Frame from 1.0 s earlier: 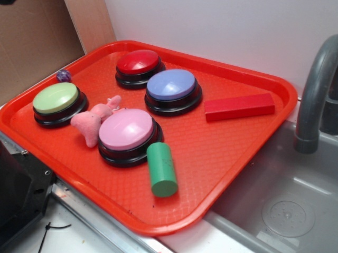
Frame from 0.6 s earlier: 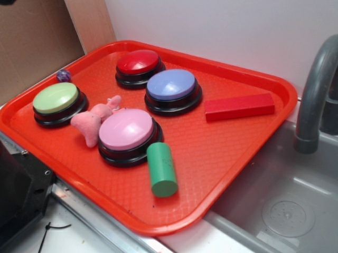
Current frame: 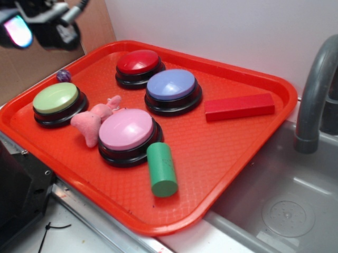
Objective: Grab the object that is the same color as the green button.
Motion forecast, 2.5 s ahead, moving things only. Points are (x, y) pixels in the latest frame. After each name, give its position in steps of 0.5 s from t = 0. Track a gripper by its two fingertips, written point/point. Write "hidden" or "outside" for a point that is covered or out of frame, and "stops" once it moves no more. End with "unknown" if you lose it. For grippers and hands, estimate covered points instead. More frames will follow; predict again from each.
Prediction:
green cylinder block: (162, 170) (162, 170) (162, 170) (172, 165) (169, 166) (148, 107)
robot's right gripper: (36, 50)/(75, 49) (104, 117)/(155, 102) (150, 171)/(203, 157) (159, 189)/(209, 176) (161, 185)/(198, 177) (148, 134)/(182, 135)

